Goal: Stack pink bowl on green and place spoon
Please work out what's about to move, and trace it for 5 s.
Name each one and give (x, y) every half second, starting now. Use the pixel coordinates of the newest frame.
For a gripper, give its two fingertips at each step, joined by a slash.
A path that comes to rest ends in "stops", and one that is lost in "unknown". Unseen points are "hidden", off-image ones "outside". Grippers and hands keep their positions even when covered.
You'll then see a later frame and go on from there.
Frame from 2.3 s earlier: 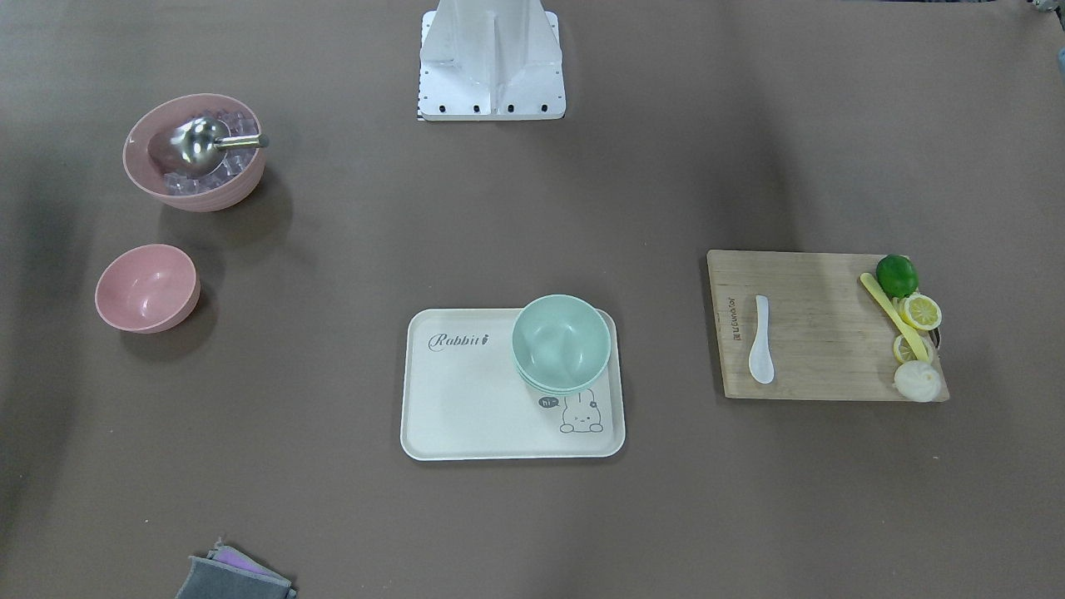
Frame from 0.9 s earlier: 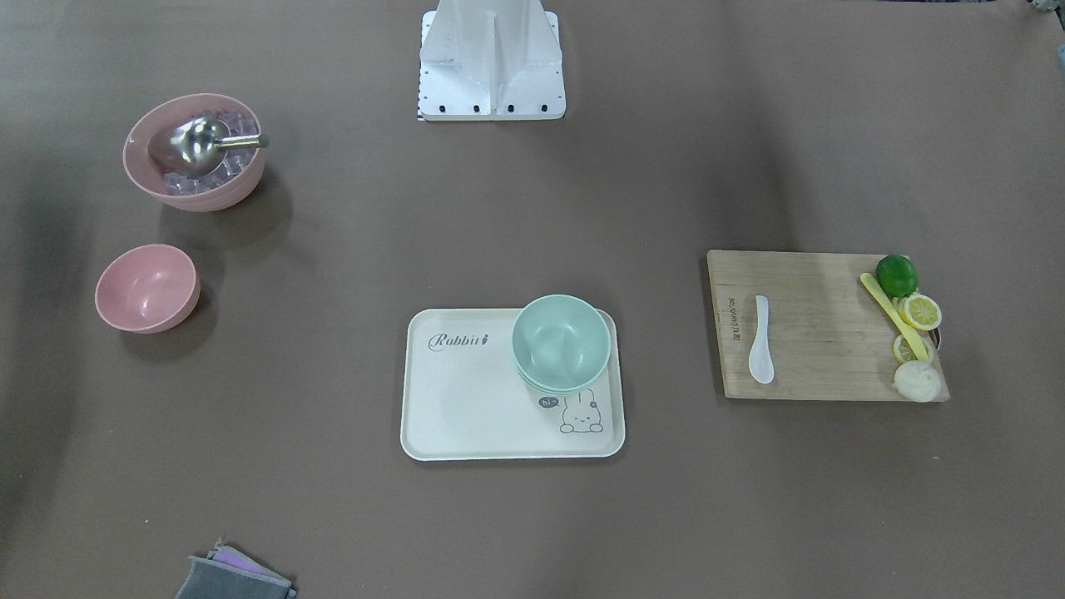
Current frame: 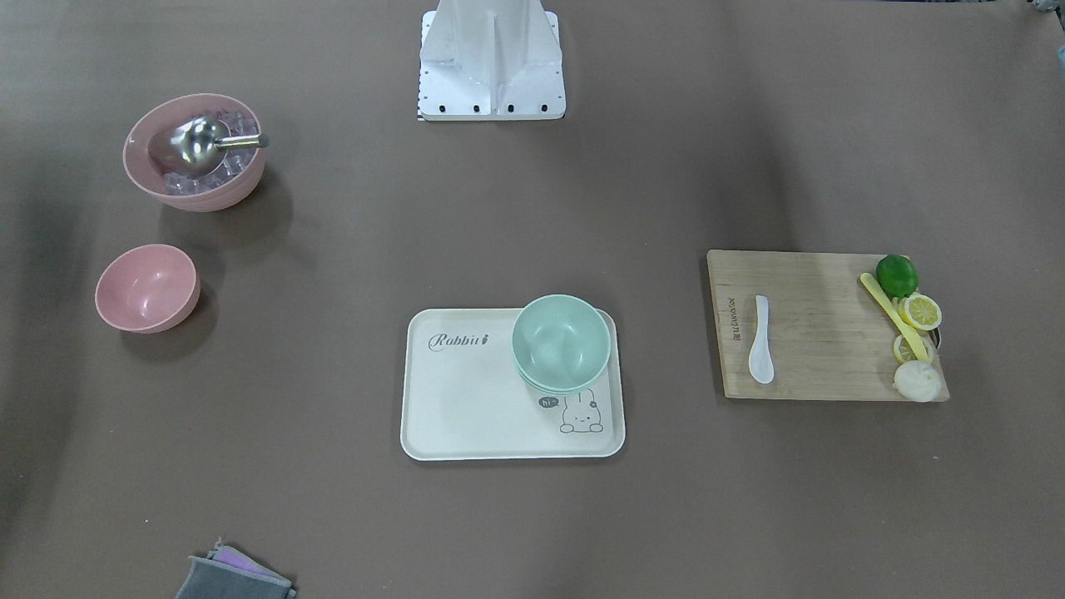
robot's left gripper: outside outside outside outside outside outside outside outside outside/(1056, 266) outside/(1050, 268) outside/(1042, 269)
robot's right gripper: outside outside outside outside outside outside outside (27, 335)/outside (113, 316)/(57, 334) (131, 297)/(79, 313) (120, 297)/(94, 305)

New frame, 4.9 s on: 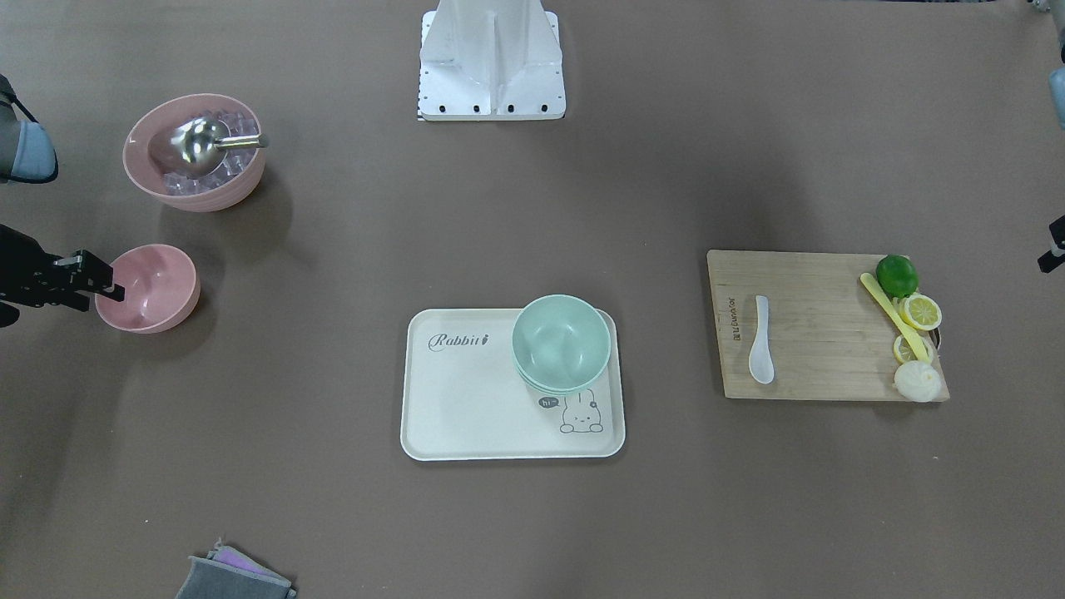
small pink bowl: (146, 288) (132, 288) (117, 288) (111, 296) (113, 308) (120, 314) (126, 321) (139, 324) (153, 327) (231, 318) (373, 301)
white soup spoon: (761, 343) (761, 343) (761, 343) (761, 343) (761, 343) (761, 343) (761, 343) (764, 342) (769, 340) (787, 339) (813, 339)
robot's left gripper: outside/(1044, 269) outside/(1034, 271) (1016, 311)/(952, 295) (894, 333)/(831, 319) (827, 334)/(766, 323) (801, 329)/(751, 319) (785, 328)/(740, 318) (770, 327)/(751, 323) (762, 323)/(751, 320) (790, 313)/(779, 310) (813, 314)/(802, 311)
robot's right gripper: (125, 294)/(85, 306) (108, 298)/(105, 299) (87, 297)/(85, 298) (73, 306)/(70, 307) (79, 315)/(77, 316) (88, 324)/(85, 325) (93, 329)/(91, 329) (96, 329)/(93, 330) (108, 331)/(106, 331) (179, 319)/(176, 319) (362, 295)/(360, 295)

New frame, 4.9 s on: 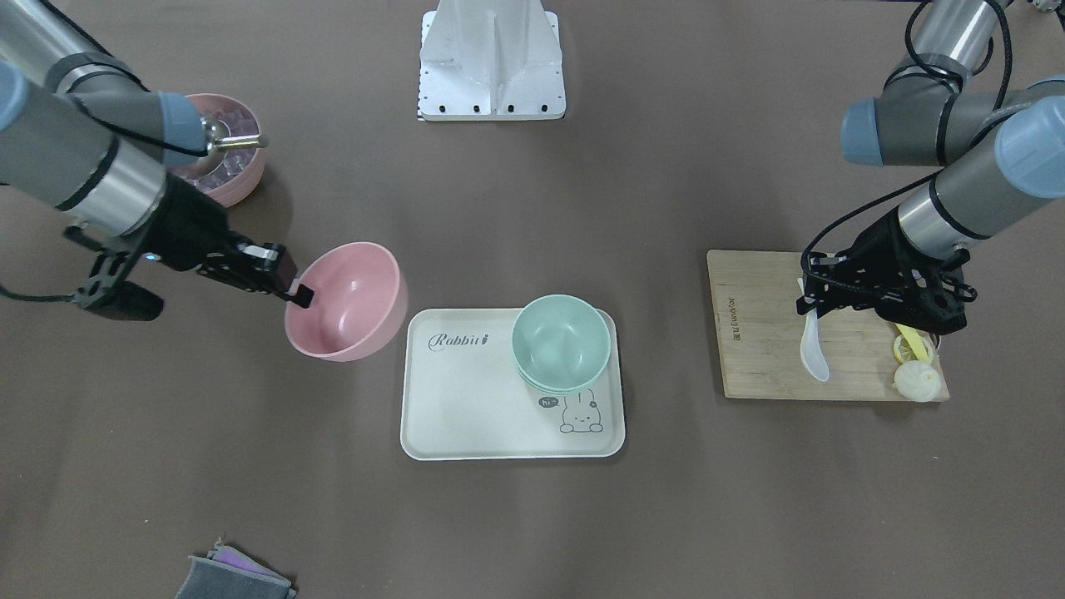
small pink bowl: (346, 301) (438, 300) (531, 299) (544, 314) (553, 324) (562, 334) stops
white soup spoon: (812, 338) (814, 341) (815, 344) (809, 346) (798, 342) (788, 339) (765, 329) (709, 305) (639, 309) (569, 331) (568, 330)
robot's left gripper: (809, 314)/(799, 311) (817, 317)/(806, 314) (813, 320)/(802, 317) (807, 322)/(796, 319) (783, 316)/(773, 313) (778, 311)/(767, 308) (776, 311)/(766, 307) (737, 285)/(726, 282) (627, 278)/(615, 274) (574, 308)/(562, 304) (576, 314)/(565, 310)
robot's right gripper: (309, 301)/(306, 302) (450, 284)/(447, 285) (493, 298)/(490, 298) (505, 312)/(502, 312) (520, 318)/(517, 318) (528, 323)/(526, 322) (533, 326)/(519, 325) (538, 336)/(486, 332) (510, 352)/(455, 347) (471, 370)/(416, 363) (434, 381)/(380, 372)

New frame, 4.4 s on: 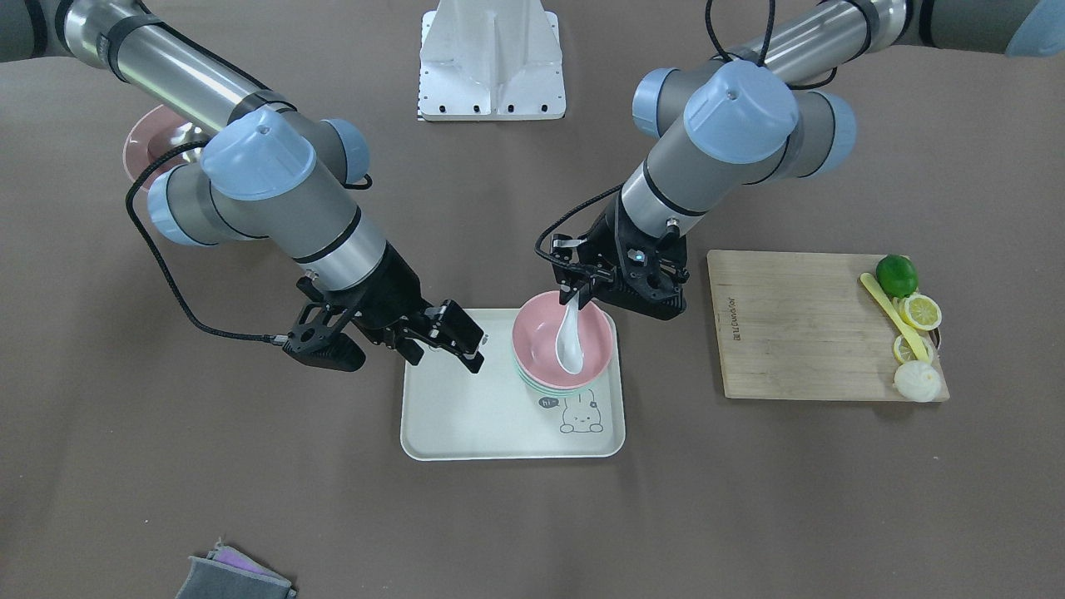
robot's left gripper: (575, 305)/(563, 302) (576, 313)/(564, 310) (579, 313)/(561, 307) (607, 311)/(545, 288) (692, 316)/(627, 298) (964, 365)/(880, 346) outside/(1020, 330) outside/(1049, 321) outside outside outside
robot's right gripper: (477, 367)/(421, 361) (438, 380)/(384, 371) (412, 390)/(359, 380) (365, 402)/(312, 391) (205, 409)/(155, 401) (44, 409)/outside outside outside outside outside outside

